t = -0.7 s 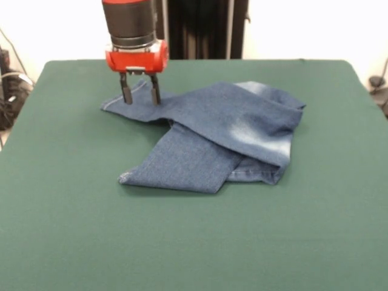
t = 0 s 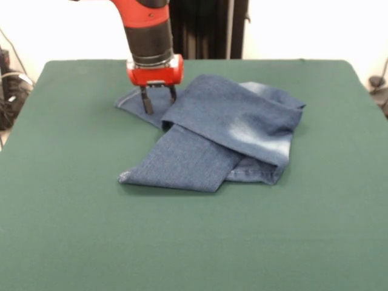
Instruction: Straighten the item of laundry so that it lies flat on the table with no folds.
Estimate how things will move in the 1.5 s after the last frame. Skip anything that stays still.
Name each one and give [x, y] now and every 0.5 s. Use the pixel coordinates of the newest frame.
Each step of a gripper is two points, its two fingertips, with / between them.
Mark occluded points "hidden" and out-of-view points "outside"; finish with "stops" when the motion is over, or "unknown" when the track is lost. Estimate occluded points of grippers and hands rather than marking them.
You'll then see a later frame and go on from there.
gripper: [176, 111]/[157, 112] [165, 113]/[163, 113] [166, 113]/[166, 113] [174, 99]/[174, 99]

